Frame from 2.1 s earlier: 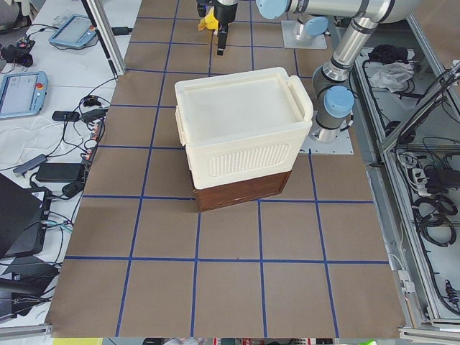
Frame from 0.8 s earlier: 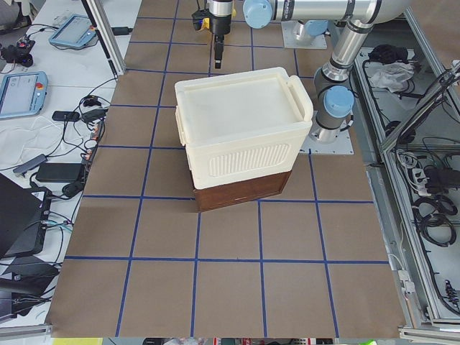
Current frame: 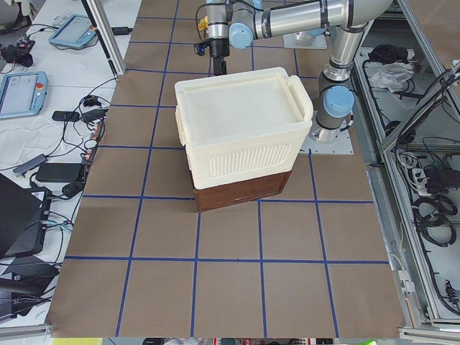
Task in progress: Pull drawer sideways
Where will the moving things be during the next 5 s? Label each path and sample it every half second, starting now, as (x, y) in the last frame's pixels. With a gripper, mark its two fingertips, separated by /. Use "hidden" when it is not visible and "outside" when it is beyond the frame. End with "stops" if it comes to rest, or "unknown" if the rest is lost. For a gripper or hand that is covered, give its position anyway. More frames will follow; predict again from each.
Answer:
black two-finger gripper: (218, 83)/(223, 76) (216, 93)/(221, 86) (214, 103)/(220, 96) (213, 111)/(219, 104) (213, 116)/(219, 109) (213, 121)/(218, 114) stops

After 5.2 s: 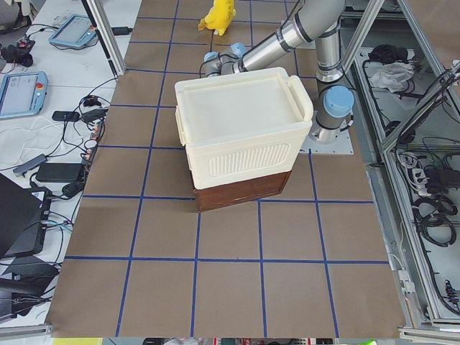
black two-finger gripper: (214, 123)/(218, 117) (215, 122)/(218, 118) (216, 121)/(217, 119) (215, 120)/(217, 119) (215, 120)/(216, 118) (215, 116)/(216, 115) (215, 113)/(217, 111) (216, 109)/(218, 107) (216, 105)/(219, 103) (217, 104)/(220, 100) (217, 102)/(221, 96)

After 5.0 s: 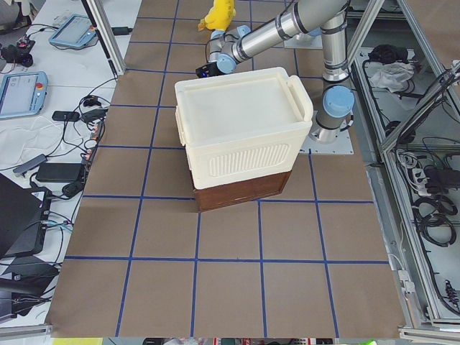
black two-finger gripper: (217, 103)/(221, 97) (215, 94)/(220, 88) (214, 85)/(219, 79) (217, 71)/(221, 65) (222, 55)/(224, 48) (220, 51)/(222, 45) (215, 52)/(218, 46) stops

